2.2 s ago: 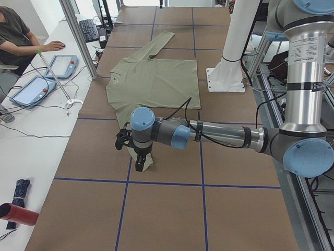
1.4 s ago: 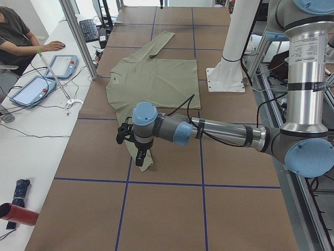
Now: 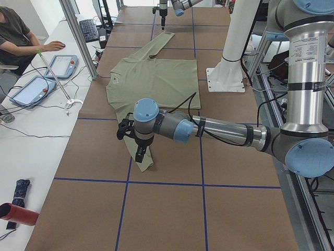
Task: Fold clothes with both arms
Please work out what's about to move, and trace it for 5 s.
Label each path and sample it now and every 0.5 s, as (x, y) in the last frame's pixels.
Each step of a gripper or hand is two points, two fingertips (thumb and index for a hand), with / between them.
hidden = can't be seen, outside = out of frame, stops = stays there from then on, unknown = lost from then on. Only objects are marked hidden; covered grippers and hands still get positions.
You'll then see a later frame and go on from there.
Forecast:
robot's right gripper: (164, 30)/(165, 27) (165, 32)/(166, 29) (166, 32)/(167, 30) (166, 32)/(167, 30) (166, 31)/(166, 31) (163, 32)/(163, 32) (152, 41)/(152, 41) (138, 53)/(138, 53) (133, 71)/(134, 71) (137, 81)/(137, 81) (137, 83)/(137, 83)

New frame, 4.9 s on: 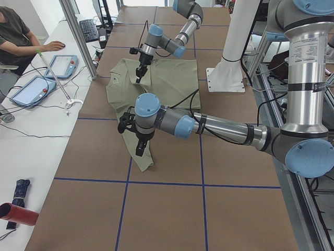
person's hand: (58, 43)/(65, 45) (58, 43)/(65, 45) (58, 43)/(65, 45) (58, 43)/(65, 45) (51, 45)/(57, 47) (38, 49)/(42, 50) (36, 50)/(39, 51) stops
robot's left gripper: (141, 153)/(147, 137) (141, 153)/(147, 137) (141, 153)/(147, 137) (136, 167)/(140, 150) (140, 173)/(143, 157) (143, 172)/(145, 157) (140, 170)/(143, 156) (141, 174)/(144, 161) (142, 173)/(144, 163) (143, 170)/(143, 166) (142, 165)/(142, 165)
robot's right gripper: (138, 83)/(138, 83) (133, 84)/(135, 84) (129, 83)/(136, 81) (131, 69)/(139, 67) (137, 54)/(144, 53) (139, 52)/(146, 51) (140, 53)/(147, 52) stops

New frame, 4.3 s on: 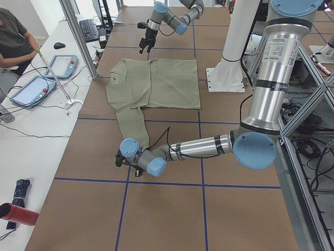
olive green long-sleeved shirt: (149, 92) (149, 92) (149, 91) (149, 91) (150, 88) (150, 86) (151, 85) stops
robot's left gripper: (143, 171)/(144, 166) (143, 166)/(143, 165) (143, 159)/(143, 158) (146, 129)/(146, 128) (146, 93)/(146, 93) (139, 64)/(139, 64) (137, 53)/(137, 53) (144, 56)/(144, 56) (148, 55)/(148, 55) (148, 54)/(148, 53) (147, 57)/(147, 51)
robot's right gripper: (141, 54)/(148, 53) (142, 53)/(149, 52) (142, 52)/(149, 51) (146, 46)/(152, 46) (146, 40)/(152, 40) (146, 31)/(152, 32) (148, 27)/(154, 28) (151, 23)/(157, 23) (152, 21)/(158, 21) (153, 21)/(159, 21) (155, 25)/(161, 25)

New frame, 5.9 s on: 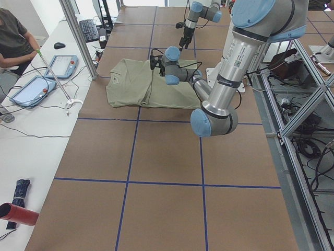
robot's left gripper: (160, 74)/(160, 67) (167, 73)/(166, 66) (170, 75)/(169, 68) (170, 76)/(170, 69) (170, 77)/(170, 69) (171, 77)/(170, 69) (171, 77)/(170, 70) (171, 77)/(170, 69) (173, 79)/(172, 71) (185, 91)/(183, 85) (193, 103)/(190, 97)
robot's right gripper: (181, 52)/(186, 49) (190, 56)/(196, 54) (194, 58)/(200, 56) (195, 60)/(201, 58) (193, 61)/(199, 58) (191, 61)/(196, 59) (191, 62)/(195, 60) (193, 61)/(193, 61) (194, 59)/(194, 59) stops

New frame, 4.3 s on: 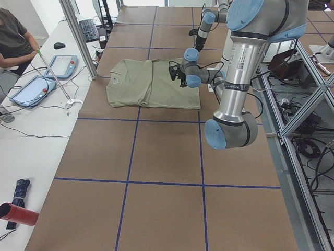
olive green long-sleeved shirt: (153, 84) (153, 83) (153, 83) (153, 83) (153, 83) (153, 83) (153, 83) (155, 83) (161, 82) (159, 82) (152, 83)
robot's left gripper: (181, 86)/(178, 79) (192, 99)/(189, 93) (196, 107)/(193, 101) (198, 109)/(195, 103) (199, 110)/(196, 105) (200, 110)/(197, 105) (201, 109)/(199, 106) (201, 105)/(201, 105) (213, 94)/(213, 93) (206, 82)/(206, 82) (182, 79)/(182, 79)
robot's right gripper: (194, 58)/(195, 58) (195, 58)/(195, 58) (195, 58)/(195, 58) (195, 58)/(195, 58) (194, 58)/(195, 58) (194, 58)/(195, 58) (194, 58)/(194, 58) (194, 58)/(195, 58) (197, 55)/(197, 55) (192, 45)/(192, 44) (172, 44)/(172, 44)

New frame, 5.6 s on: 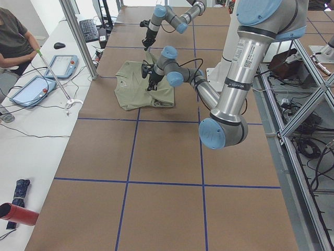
robot's left gripper: (149, 90)/(149, 90) (135, 100)/(135, 100) (130, 105)/(130, 105) (129, 106)/(129, 105) (128, 107)/(128, 104) (127, 105)/(127, 101) stops
robot's right gripper: (147, 50)/(147, 50) (135, 55)/(135, 55) (130, 57)/(130, 57) (130, 58)/(130, 58) (126, 58)/(132, 57) (128, 53)/(136, 52) (147, 56)/(154, 55) (154, 59)/(162, 58) (156, 60)/(163, 59) (157, 60)/(162, 59) (161, 58)/(161, 58)

